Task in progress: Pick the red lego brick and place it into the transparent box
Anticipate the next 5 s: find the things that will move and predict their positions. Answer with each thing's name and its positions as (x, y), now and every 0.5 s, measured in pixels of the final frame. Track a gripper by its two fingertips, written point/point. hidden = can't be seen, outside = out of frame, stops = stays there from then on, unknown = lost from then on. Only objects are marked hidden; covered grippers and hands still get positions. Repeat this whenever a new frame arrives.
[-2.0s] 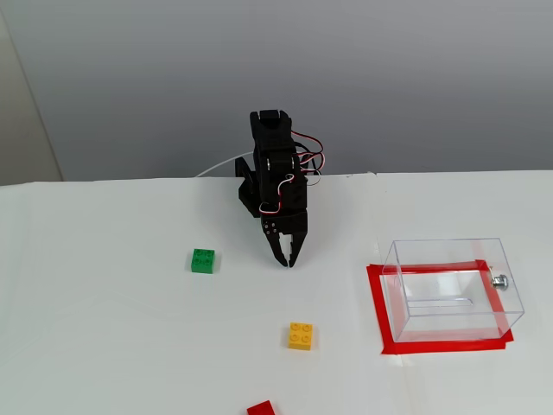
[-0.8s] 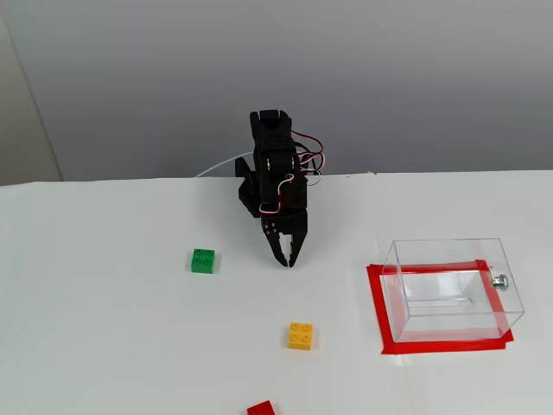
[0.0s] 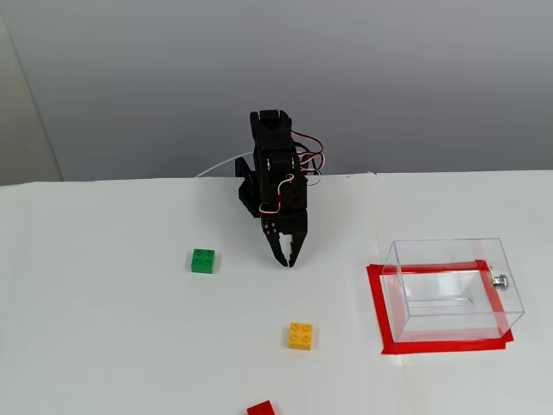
gripper: (289, 270)/(289, 270) (289, 271)/(289, 271) (293, 275)/(293, 275) (289, 290)/(289, 290) (290, 320)/(290, 320) (281, 357)/(281, 357) (270, 379)/(250, 383) (260, 399)/(228, 406) (281, 399)/(246, 411) (284, 402)/(246, 413) (281, 406)/outside

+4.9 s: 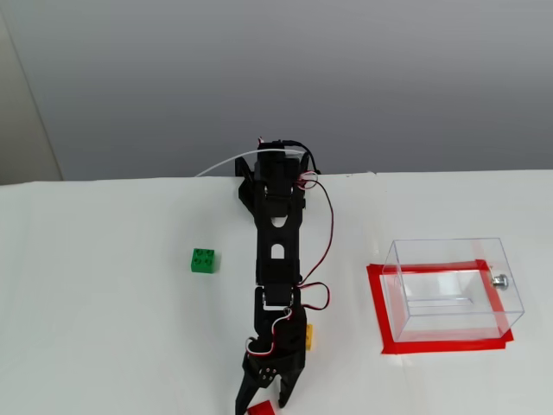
red lego brick: (262, 412) (262, 412) (262, 412) (268, 411) (275, 410) (276, 403) (281, 389) (305, 343) (337, 329) (371, 313) (410, 293)
gripper: (280, 404)/outside (281, 409)/outside (283, 412)/outside (283, 412)/outside (283, 413)/outside (282, 408)/(262, 413) (286, 397)/(264, 403) (314, 353)/(290, 358) (337, 338)/(312, 344) (389, 318)/(369, 328) (438, 286)/(424, 299)

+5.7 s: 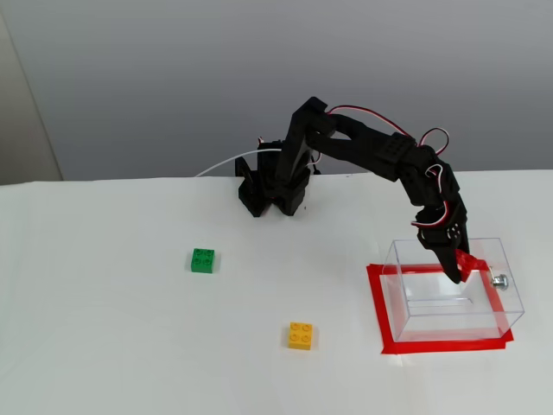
red lego brick: (464, 265) (469, 265) (446, 301) stops
gripper: (463, 258)/(458, 273) (467, 257)/(463, 272) (467, 257)/(459, 283) (459, 256)/(457, 264) (447, 250)/(447, 250) (392, 240)/(392, 240) (319, 239)/(319, 239) (298, 244)/(298, 244) (293, 269)/(293, 269) (289, 284)/(289, 284) (289, 280)/(289, 280)

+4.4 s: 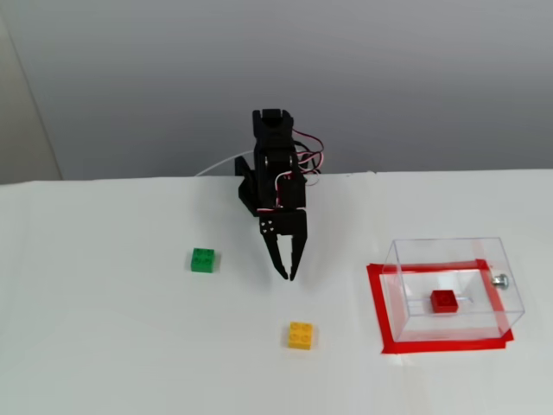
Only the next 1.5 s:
gripper: (289, 283)/(289, 283) (290, 283)/(290, 283) (288, 271)/(288, 271) (288, 271)/(288, 271)

